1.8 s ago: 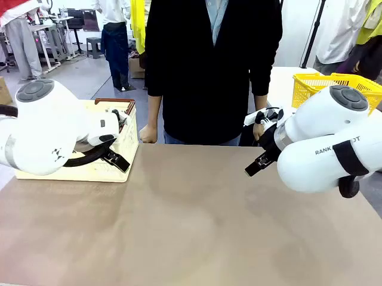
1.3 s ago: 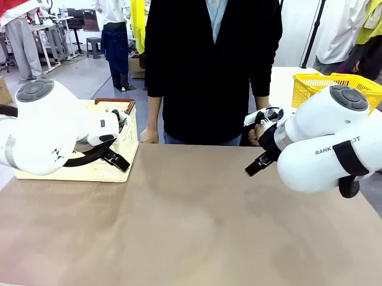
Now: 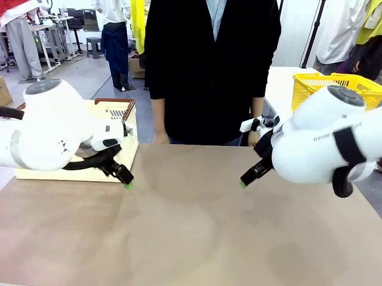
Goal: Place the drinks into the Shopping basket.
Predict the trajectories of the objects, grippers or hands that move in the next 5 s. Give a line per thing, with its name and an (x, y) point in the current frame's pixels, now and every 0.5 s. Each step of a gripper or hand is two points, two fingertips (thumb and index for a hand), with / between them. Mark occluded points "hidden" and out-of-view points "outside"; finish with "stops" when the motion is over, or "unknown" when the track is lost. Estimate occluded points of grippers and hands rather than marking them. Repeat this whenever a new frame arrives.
blue drink can: hidden hidden hidden hidden (327, 79) (236, 103) (162, 144) (106, 187) (87, 205) stops
hand on the left: (168, 150)/(162, 154) (171, 150)/(165, 154) (174, 150)/(168, 155) (177, 151)/(171, 155) (186, 146)/(181, 150) (211, 107)/(213, 122) (169, 139)/(153, 141) (115, 189)/(92, 188) (143, 186)/(126, 191) (162, 154)/(154, 159) outside
hand on the right: (248, 145)/(254, 147) (254, 145)/(259, 145) (280, 122)/(288, 121) (307, 99)/(317, 96) (321, 75)/(335, 70) (234, 89)/(239, 97) (229, 128)/(234, 132) (236, 143)/(241, 144) (235, 144)/(239, 146) (225, 146)/(230, 149) (212, 146)/(218, 150)
robot's left gripper: (128, 183)/(110, 171) (94, 174)/(90, 180) outside outside outside outside outside outside outside outside (52, 169)/(26, 172)
robot's right gripper: (266, 161)/(246, 173) (285, 167)/(279, 160) outside outside outside stops

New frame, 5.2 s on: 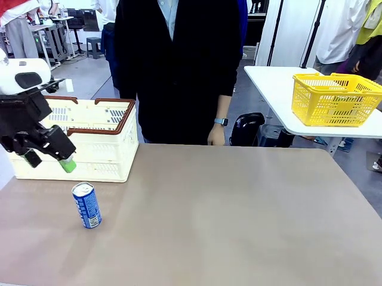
blue drink can: (87, 205) (87, 205) (87, 205) (87, 205) (87, 205) (87, 205) (87, 209) (60, 191) (49, 174) (48, 142) (55, 91)
green and white drink can: hidden hidden hidden hidden hidden hidden hidden hidden (326, 64) (277, 106) (269, 147)
hand on the left: outside outside outside (167, 147)/(162, 151) (191, 147)/(186, 151) (200, 145)/(195, 150) (198, 148)/(192, 153) (184, 148)/(178, 152) (181, 148)/(175, 152) (173, 144)/(168, 147) (169, 142)/(165, 144)
hand on the right: (209, 145)/(215, 149) (209, 148)/(215, 152) (220, 146)/(227, 149) (264, 118)/(271, 119) (318, 82)/(326, 81) (337, 93)/(349, 91) (329, 97)/(343, 95) (328, 95)/(341, 94) (324, 66)/(335, 70) (269, 105)/(286, 110) (258, 146)/(281, 150)
robot's left gripper: (68, 169)/(37, 164) (69, 164)/(38, 163) (97, 178)/(64, 177) (99, 197)/(66, 196) (103, 199)/(71, 199) (100, 201)/(77, 201) (97, 204)/(78, 203) (74, 187)/(55, 187) (53, 159)/(36, 162) (60, 158)/(43, 161) (65, 82)/(49, 88)

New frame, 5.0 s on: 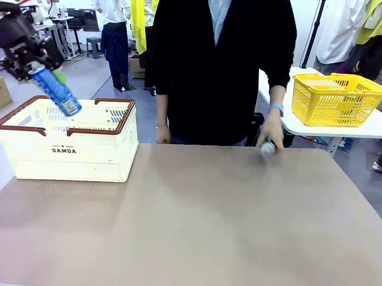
blue drink can: (55, 91) (72, 108) (85, 135) (89, 147) stops
green and white drink can: (269, 147) (309, 203) stops
hand on the left: (169, 142)/(165, 144) (169, 142)/(164, 143) (170, 142)/(165, 143) (167, 142)/(162, 143) (167, 142)/(162, 143) (163, 143)/(158, 145) (157, 145)/(152, 148) (151, 147)/(147, 151) (150, 147)/(146, 151) (149, 147)/(144, 151) (163, 147)/(158, 151)
hand on the right: (258, 146)/(281, 150) (303, 214)/(330, 207) (307, 217)/(332, 206) (301, 216)/(337, 208) (301, 214)/(338, 207) (284, 196)/(313, 192) (254, 167)/(271, 167) (231, 145)/(238, 147) (234, 145)/(240, 147) (236, 145)/(243, 146) (289, 120)/(298, 120)
robot's left gripper: (65, 82)/(49, 88) (80, 100)/(64, 104) (93, 130)/(77, 133) (96, 146)/(81, 148) (99, 140)/(77, 143) (78, 95)/(49, 104) (27, 127)/(10, 151) (22, 141)/(9, 166) (22, 137)/(8, 161) stops
robot's right gripper: outside outside outside outside outside outside outside outside outside outside (366, 163)/(347, 153)

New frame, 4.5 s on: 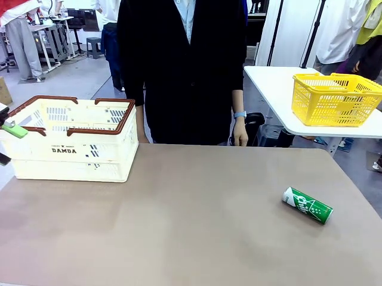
green and white drink can: (308, 206) (308, 206) (308, 206) (308, 206) (308, 206) (308, 206) (308, 206) (308, 206) (311, 204) (325, 196) (340, 188)
green and white drink can: hidden hidden hidden hidden hidden (264, 94) (244, 96) (224, 97) (207, 100) (201, 110) (195, 119)
hand on the left: (149, 147)/(144, 151) (163, 147)/(158, 151) (177, 147)/(171, 151) (176, 147)/(170, 151) (175, 147)/(170, 151) (174, 147)/(169, 151) (186, 127)/(186, 134) (198, 108)/(202, 118) (206, 95)/(214, 107) (203, 107)/(207, 117) (200, 119)/(199, 127)
hand on the right: (236, 145)/(243, 146) (289, 120)/(298, 120) (341, 94)/(353, 94) (313, 92)/(325, 92) (285, 89)/(297, 90) (256, 87)/(269, 88) (238, 89)/(249, 90) (219, 91)/(229, 93) (207, 96)/(215, 99) (218, 116)/(226, 119) (230, 135)/(237, 138)
robot's right gripper: outside (366, 163)/(347, 153) (326, 170)/(302, 175) (328, 170)/(303, 174) (328, 173)/(310, 182) (331, 165)/(324, 183) (331, 167)/(322, 183) (311, 182)/(304, 198) (307, 191)/(299, 207) (307, 194)/(302, 204) (319, 192)/(312, 197)

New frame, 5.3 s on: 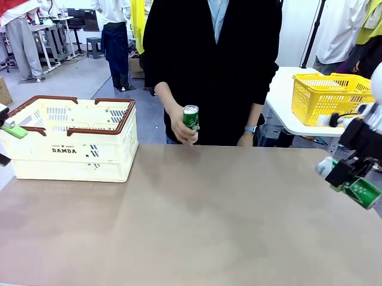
green and white drink can: (349, 183) (314, 174) (239, 169) (303, 160) (357, 160) (305, 173) (245, 184) (223, 190) (201, 196) (188, 199) (184, 200)
green and white drink can: (191, 125) (166, 176) (140, 226) stops
hand on the left: (198, 126)/(195, 133) (177, 182)/(162, 188) (155, 234)/(130, 235) (156, 231)/(124, 238) (178, 180)/(162, 188) (164, 144)/(160, 149) (148, 143)/(144, 146) (153, 144)/(149, 147) (158, 144)/(153, 148) (166, 146)/(161, 150) (174, 147)/(169, 151)
hand on the right: (238, 147)/(244, 150) (238, 145)/(243, 147) (235, 142)/(241, 144) (233, 143)/(238, 145) (232, 144)/(237, 146) (223, 145)/(230, 148) (220, 145)/(227, 149) (224, 145)/(230, 149) (228, 145)/(234, 149) (240, 146)/(245, 149) (250, 146)/(255, 150)
robot's right gripper: (338, 187)/(329, 190) (332, 185)/(323, 188) (239, 172)/(227, 173) (270, 162)/(257, 159) (368, 169)/(355, 159) (304, 168)/(292, 160) (202, 185)/(188, 183) (201, 184)/(188, 183) (199, 191)/(187, 193) (192, 190)/(181, 191) (195, 190)/(174, 190)

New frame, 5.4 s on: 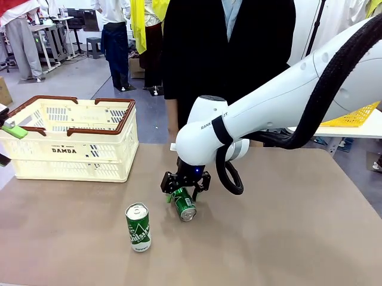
robot's left gripper: (22, 138)/(8, 162) (22, 138)/(8, 162) (22, 138)/(8, 162) (22, 138)/(7, 162) (22, 138)/(7, 162) (22, 138)/(7, 162) (22, 138)/(7, 162) (92, 109)/(60, 124) (197, 151)/(160, 146) (204, 153)/(168, 152) (202, 183)/(173, 191)
robot's right gripper: (197, 187)/(173, 188) (203, 182)/(178, 182) (238, 174)/(212, 166) (295, 167)/(283, 143) (290, 172)/(278, 147) (352, 185)/(361, 149) (354, 187)/(364, 152) stops

